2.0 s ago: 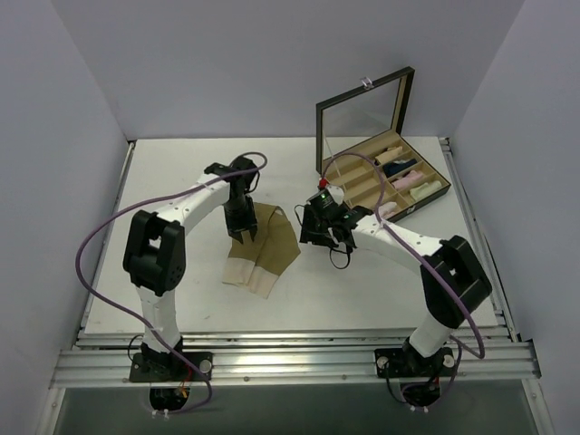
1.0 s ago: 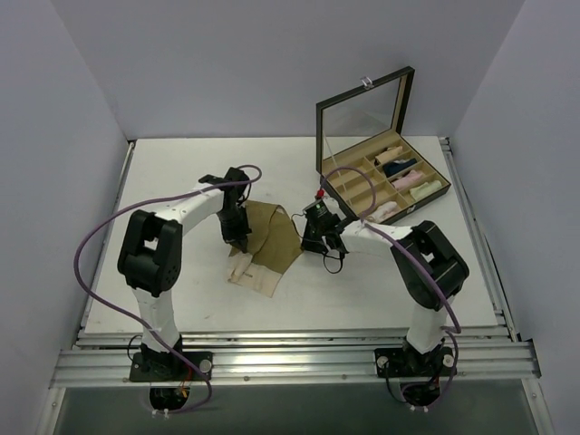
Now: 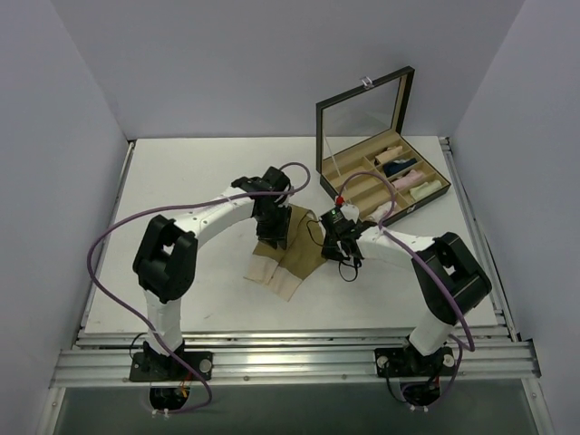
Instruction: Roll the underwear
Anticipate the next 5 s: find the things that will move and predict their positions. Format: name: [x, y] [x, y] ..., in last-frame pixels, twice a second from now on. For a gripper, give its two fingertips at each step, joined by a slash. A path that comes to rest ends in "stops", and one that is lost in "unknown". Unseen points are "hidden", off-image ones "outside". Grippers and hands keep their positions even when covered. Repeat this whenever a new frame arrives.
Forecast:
olive underwear with cream waistband: [286, 248] [287, 249] [288, 249] [290, 249] [293, 248] [277, 246] [230, 230] [226, 229] [230, 234] [264, 242] [264, 242]
robot's left gripper: [276, 246]/[286, 247] [275, 254]/[285, 256] [279, 256]/[285, 257] [281, 256]/[281, 256] [262, 237]/[262, 237] [227, 223]/[227, 223] [221, 218]/[228, 217] [214, 221]/[219, 221] [246, 253]/[250, 253] [302, 232]/[309, 231] [218, 194]/[227, 193]
robot's right gripper: [326, 257]/[326, 257] [327, 259]/[327, 259] [327, 259]/[327, 259] [330, 259]/[330, 259] [337, 262]/[337, 262] [341, 268]/[341, 268] [343, 276]/[343, 276] [307, 223]/[307, 223] [320, 233]/[320, 233] [329, 242]/[329, 242] [296, 250]/[302, 251]

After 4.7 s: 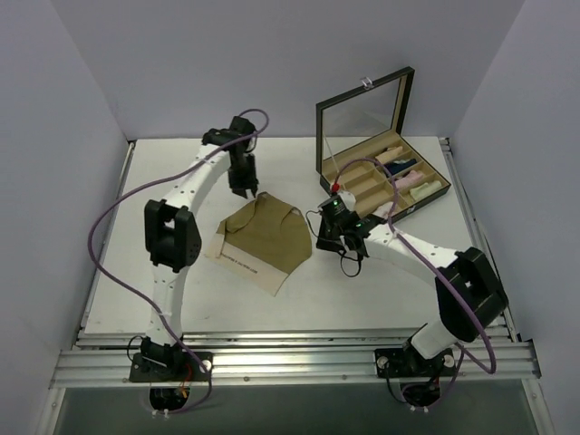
olive underwear with cream waistband: [264, 242] [264, 242] [277, 244] [290, 246] [299, 248] [301, 249] [300, 249] stops
robot's left gripper: [248, 197]/[256, 195] [231, 201]/[240, 202] [240, 219]/[248, 221] [259, 224]/[266, 227] [270, 231]/[277, 235] [273, 233]/[278, 236] [274, 240]/[274, 240] [268, 225]/[268, 225] [272, 228]/[272, 228] [274, 230]/[274, 230] [264, 219]/[264, 219]
robot's right gripper: [316, 245]/[316, 245] [289, 254]/[293, 254] [305, 246]/[305, 246] [332, 252]/[332, 252] [335, 253]/[335, 253] stops

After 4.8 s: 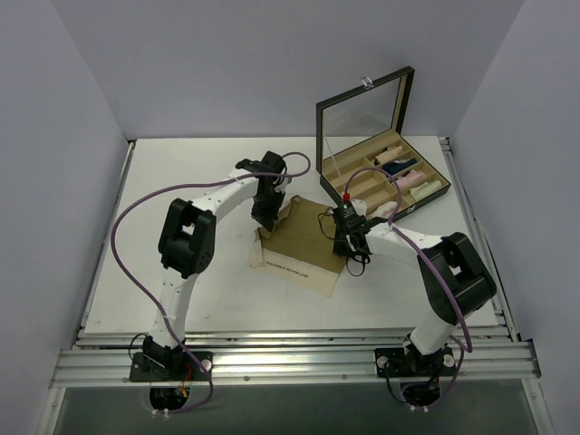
olive underwear with cream waistband: [300, 245] [296, 244] [292, 244] [285, 250] [285, 249] [286, 249] [286, 248] [295, 249] [295, 246] [291, 243] [288, 242]
robot's left gripper: [271, 229]/[271, 229] [258, 204]/[261, 204] [242, 214]/[250, 214] [257, 247]/[267, 246] [283, 292]/[292, 295] [284, 304]/[294, 307] [295, 302]/[296, 302] [312, 306]/[312, 306] [290, 270]/[290, 270] [263, 257]/[263, 257] [247, 258]/[248, 258]
robot's right gripper: [338, 254]/[338, 254] [338, 254]/[338, 254] [331, 259]/[331, 259] [325, 267]/[331, 269] [329, 284]/[334, 286] [327, 277]/[327, 277] [330, 278]/[330, 278] [350, 274]/[350, 274] [328, 231]/[328, 231] [296, 212]/[296, 212] [281, 214]/[281, 214]

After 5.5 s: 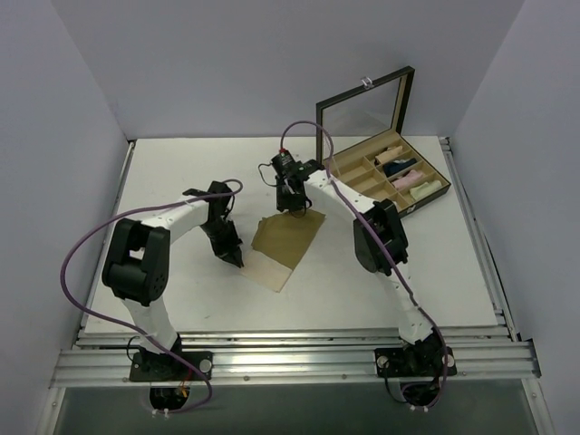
olive underwear with cream waistband: [282, 247] [280, 248] [283, 250] [287, 251] [287, 251] [287, 251] [286, 254] [282, 262] [282, 262] [267, 258] [256, 256]
robot's left gripper: [241, 266]/[243, 265] [235, 262]/[242, 259] [241, 265]/[247, 262] [263, 282]/[271, 279] [218, 237]/[226, 230] [216, 238]/[224, 231] [222, 241]/[230, 234] [246, 257]/[257, 249] [254, 252]/[259, 248] [240, 256]/[240, 256] [229, 251]/[229, 251]
robot's right gripper: [280, 210]/[285, 210] [300, 225]/[304, 225] [295, 213]/[301, 211] [283, 211]/[292, 210] [260, 258]/[270, 256] [252, 277]/[261, 275] [258, 287]/[258, 287] [258, 301]/[258, 301] [257, 301]/[257, 301] [253, 302]/[253, 302] [245, 295]/[245, 295]

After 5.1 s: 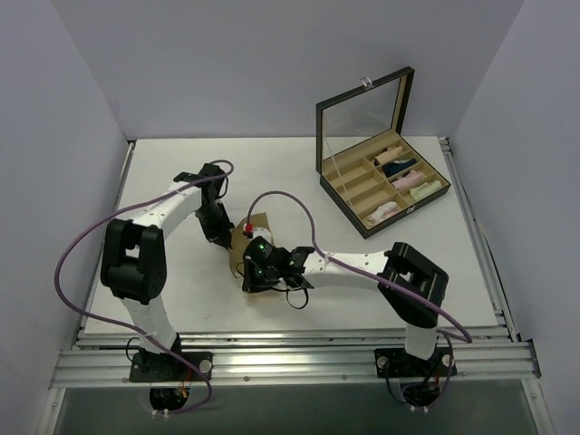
olive underwear with cream waistband: [255, 256] [260, 257] [265, 257] [271, 256] [277, 255] stops
robot's left gripper: [230, 248]/[230, 248] [247, 238]/[247, 238] [269, 235]/[269, 235] [275, 241]/[275, 241] [283, 238]/[290, 238] [265, 213]/[276, 211] [249, 249]/[260, 246] [248, 280]/[259, 274] [254, 293]/[265, 288] [258, 296]/[268, 290] [256, 298]/[266, 292]
robot's right gripper: [243, 290]/[243, 290] [255, 291]/[255, 291] [270, 287]/[270, 287] [282, 291]/[282, 291] [288, 289]/[289, 289] [287, 265]/[297, 266] [291, 282]/[297, 281] [281, 286]/[289, 286] [275, 288]/[290, 289] [282, 294]/[283, 294] [282, 297]/[285, 297]

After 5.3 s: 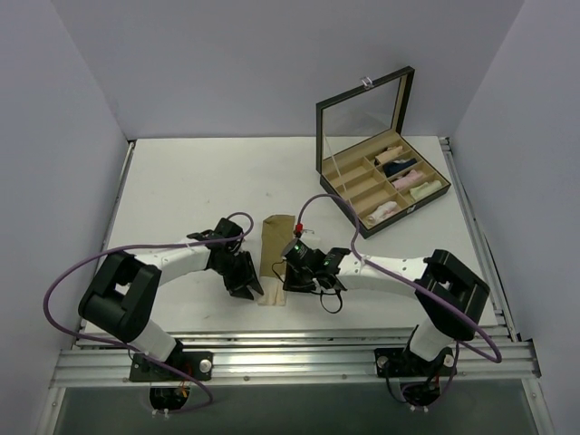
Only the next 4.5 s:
robot's left gripper: [253, 297]/[263, 292] [253, 297]/[263, 292] [253, 297]/[263, 292] [252, 298]/[262, 293] [251, 298]/[262, 293] [251, 298]/[262, 293] [253, 298]/[263, 292] [260, 298]/[270, 292] [265, 301]/[274, 294] [269, 301]/[270, 300]
robot's right gripper: [283, 290]/[285, 290] [275, 293]/[278, 293] [272, 295]/[275, 295] [272, 293]/[272, 293] [277, 294]/[277, 294] [280, 294]/[280, 294] [284, 297]/[291, 297] [282, 297]/[293, 297] [291, 303]/[291, 303] [289, 302]/[290, 302]

